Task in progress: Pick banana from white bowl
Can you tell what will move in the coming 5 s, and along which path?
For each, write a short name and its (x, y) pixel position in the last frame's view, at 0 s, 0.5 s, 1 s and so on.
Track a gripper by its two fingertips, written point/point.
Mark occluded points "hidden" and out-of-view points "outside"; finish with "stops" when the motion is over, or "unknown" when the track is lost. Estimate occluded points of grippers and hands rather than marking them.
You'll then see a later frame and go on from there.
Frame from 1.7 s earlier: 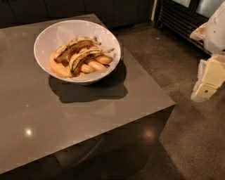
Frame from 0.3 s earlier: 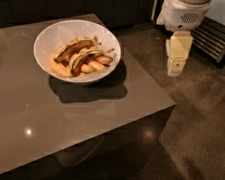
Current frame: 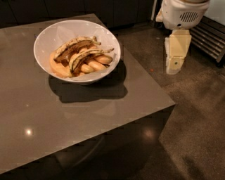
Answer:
robot gripper: (172, 72)/(157, 20) (162, 66)/(149, 17) (153, 61)/(141, 16) (144, 57)/(132, 13) (135, 52)/(120, 9) (126, 52)/(113, 10) (118, 52)/(106, 11) (110, 53)/(100, 14) (105, 54)/(98, 19) (102, 57)/(98, 25) (104, 60)/(101, 32)

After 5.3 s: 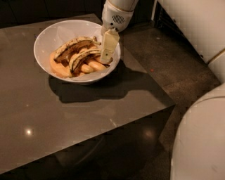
brown-spotted banana: (87, 56) (87, 56) (87, 56) (87, 56) (87, 56) (87, 56) (87, 57) (88, 57) (90, 55) (93, 54) (95, 57)
robot gripper: (104, 62)/(102, 34) (103, 62)/(100, 36) (100, 62)/(98, 37) (98, 61)/(96, 39) (98, 60)/(96, 39) (97, 58)/(95, 44) (96, 57)/(95, 49) (96, 56)/(95, 50) (99, 54)/(97, 48) (102, 53)/(99, 47) (104, 54)/(100, 48)

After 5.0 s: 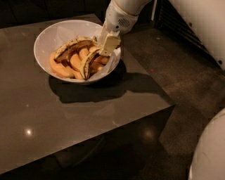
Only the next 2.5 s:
brown-spotted banana: (95, 57) (87, 56) (85, 58) (84, 62) (87, 70) (90, 76)
robot gripper: (104, 54)/(100, 48) (98, 54)/(94, 47) (96, 55)/(92, 47) (96, 59)/(92, 50) (101, 67)/(97, 58) (105, 73)/(101, 63)

